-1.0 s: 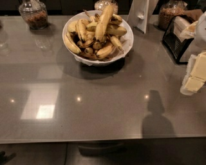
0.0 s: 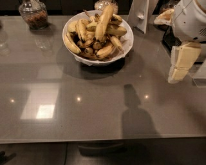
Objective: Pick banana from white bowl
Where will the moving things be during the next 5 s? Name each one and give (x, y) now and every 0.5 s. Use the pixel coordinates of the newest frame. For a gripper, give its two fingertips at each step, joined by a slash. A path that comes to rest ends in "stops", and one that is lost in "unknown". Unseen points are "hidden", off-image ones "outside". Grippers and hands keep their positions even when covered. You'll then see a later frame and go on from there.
robot gripper: (172, 82)/(155, 22) (160, 70)/(132, 12) (156, 62)/(119, 5) (149, 57)/(115, 2) (142, 52)/(110, 0) (124, 42)/(96, 2) (107, 32)/(82, 4) (96, 25)/(73, 6) (100, 24)/(76, 7) (107, 25)/(82, 9) (112, 26)/(89, 10)

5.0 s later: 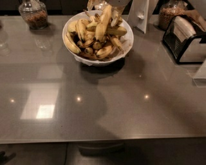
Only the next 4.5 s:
yellow banana: (104, 23) (104, 23) (104, 23) (103, 23) (101, 23) (99, 22) (98, 20) (100, 13) (99, 5) (96, 1)
robot gripper: (112, 26)/(89, 10) (113, 29)/(91, 13) (112, 33)/(90, 16) (109, 34)/(88, 18) (106, 32)/(89, 18) (105, 29)/(91, 19) (105, 28)/(92, 18) (106, 23)/(94, 12) (106, 13)/(94, 3) (105, 3)/(94, 0)

